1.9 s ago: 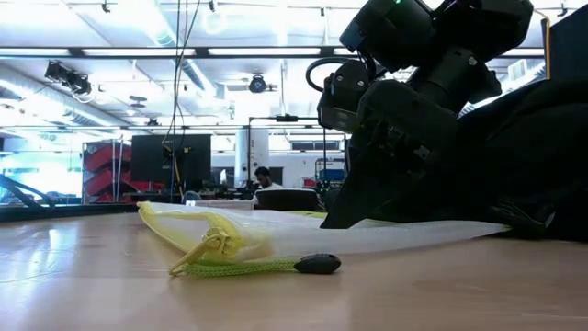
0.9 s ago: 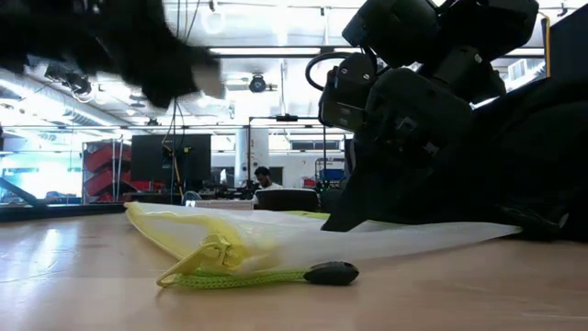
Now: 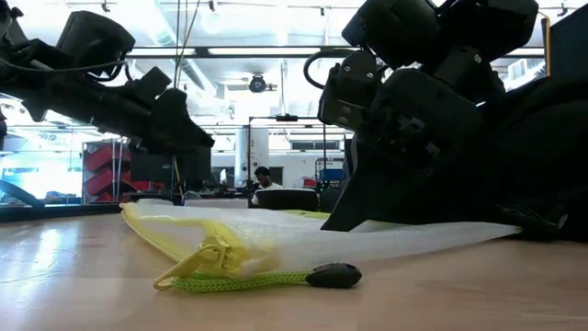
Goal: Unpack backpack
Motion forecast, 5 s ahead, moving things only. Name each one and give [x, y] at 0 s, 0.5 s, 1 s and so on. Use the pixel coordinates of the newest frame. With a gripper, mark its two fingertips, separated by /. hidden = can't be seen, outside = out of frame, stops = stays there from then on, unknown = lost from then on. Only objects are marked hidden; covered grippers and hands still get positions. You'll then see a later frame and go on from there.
robot's left gripper: [198, 152]/[214, 144] [218, 73]/[212, 54] [225, 117]/[222, 106] [242, 114]/[238, 104] [275, 112]/[273, 112] [284, 119]/[286, 119] [250, 165]/[246, 165] [199, 172]/[193, 171] [240, 156]/[237, 158] [235, 176]/[232, 177] [212, 203]/[208, 206]
robot's right gripper: [331, 240]/[330, 240] [317, 229]/[315, 229] [297, 209]/[295, 209] [271, 169]/[269, 171] [273, 167]/[272, 168] [293, 205]/[292, 205] [280, 176]/[280, 177] [283, 130]/[283, 131] [279, 137]/[279, 139] [317, 182]/[316, 181] [318, 184]/[317, 183]

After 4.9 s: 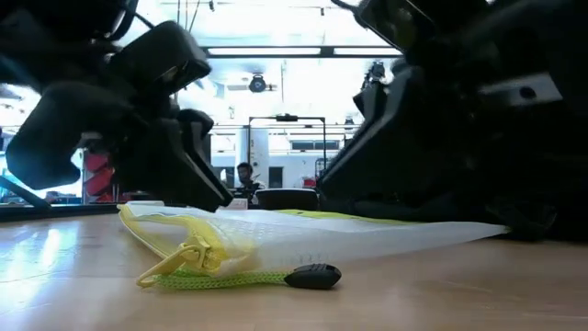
white mesh pouch with yellow zipper: [283, 237] [283, 237] [283, 237] [278, 236] [271, 234] [263, 235] [254, 241] [236, 238] [229, 239] [230, 242] [242, 247]
robot's left gripper: [224, 205]/[220, 208] [175, 170]/[173, 174] [153, 161]/[153, 161] [155, 191]/[155, 191] [120, 211]/[119, 211] [162, 172]/[162, 172] [106, 225]/[106, 225] [125, 130]/[125, 129] [138, 179]/[138, 179] [95, 223]/[95, 223] [77, 215]/[77, 215]
robot's right gripper: [323, 192]/[321, 191] [359, 198]/[359, 197] [399, 189]/[399, 189] [447, 241]/[447, 241] [417, 235]/[417, 235] [417, 241]/[417, 241] [418, 242]/[418, 242] [381, 224]/[381, 223] [379, 218]/[379, 218] [381, 210]/[381, 210] [375, 213]/[375, 213]

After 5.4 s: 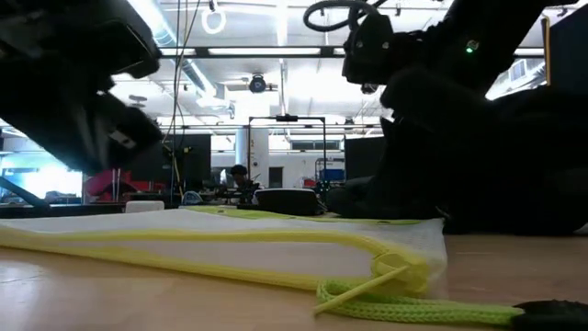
white mesh pouch with yellow zipper: [246, 248] [246, 248] [230, 243] [239, 227] [232, 232] [211, 248] [208, 246] [208, 246] [207, 241] stops
robot's left gripper: [98, 174]/[98, 174] [180, 197]/[180, 197] [170, 215]/[170, 215] [98, 231]/[98, 231] [5, 240]/[5, 240] outside [74, 189]/[74, 189] [97, 198]/[97, 198] [62, 233]/[62, 233] [70, 222]/[70, 222] [161, 91]/[161, 91]
robot's right gripper: [370, 203]/[370, 203] [417, 199]/[417, 199] [430, 239]/[430, 238] [388, 227]/[388, 227] [372, 219]/[372, 219] [387, 228]/[387, 228] [370, 207]/[370, 207] [354, 195]/[354, 195] [358, 231]/[358, 231] [348, 229]/[348, 229] [348, 229]/[348, 229]

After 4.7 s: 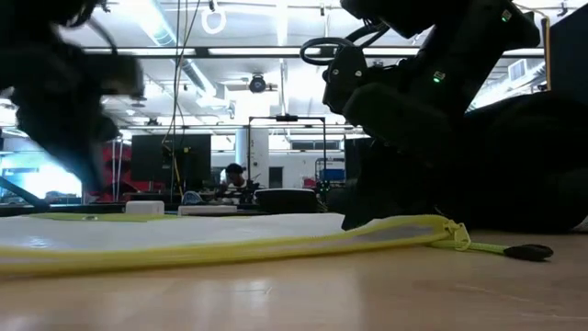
white mesh pouch with yellow zipper: [202, 240] [202, 240] [202, 240] [202, 240] [202, 240] [202, 238] [201, 232] [200, 226] stops
robot's left gripper: [97, 190]/[97, 190] [159, 66]/[159, 66] [122, 77]/[122, 77] [9, 160]/outside [8, 190]/outside [7, 224]/outside [49, 207]/outside [82, 189]/[47, 214] [126, 170]/[115, 187] [98, 210]/[83, 230] [75, 237]/[74, 238]

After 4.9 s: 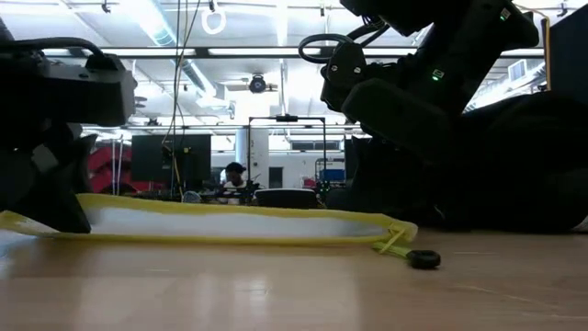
white mesh pouch with yellow zipper: [200, 222] [188, 221] [202, 199] [217, 177] [210, 150] [177, 169] [190, 175] [214, 179] [231, 176] [239, 171] [230, 176]
robot's left gripper: [85, 226]/[80, 234] [25, 218]/[25, 218] [131, 125]/[131, 125] [192, 86]/[192, 86] [174, 53]/[174, 53] [129, 85]/[129, 85] [159, 110]/[159, 110] [177, 123]/[177, 123] [224, 97]/[224, 97] [219, 80]/[219, 80] [206, 98]/[206, 98]
robot's right gripper: [344, 227]/[345, 227] [325, 189]/[325, 189] outside outside [305, 129]/[305, 129] [297, 132]/[297, 132] [289, 125]/[289, 125] [288, 124]/[288, 124] [288, 123]/[288, 123] [291, 89]/[291, 89] [290, 68]/[292, 69]

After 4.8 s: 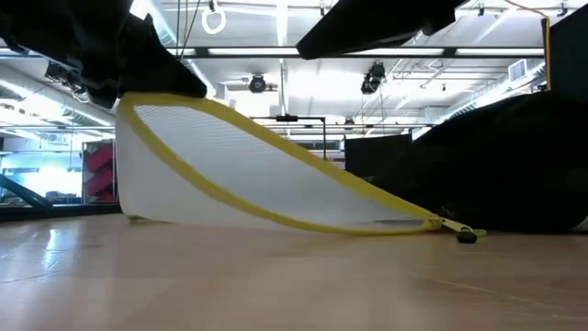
robot's left gripper: [206, 96]/[206, 96] [206, 100]/[206, 100] [211, 92]/[211, 92] [216, 87]/[216, 87] [209, 77]/[210, 75] [175, 20]/[171, 8] [149, 58]/[142, 48] [141, 74]/[132, 67] [163, 79]/[160, 72] [178, 78]/[167, 67] [133, 63]/[108, 50]
robot's right gripper: [301, 53]/[301, 53] [253, 68]/[261, 73] [222, 105]/[235, 107] [218, 109]/[222, 110] [220, 112]/[220, 112] [220, 113]/[220, 113] [218, 109]/[218, 109] [214, 103]/[214, 103] [212, 100]/[212, 100] stops

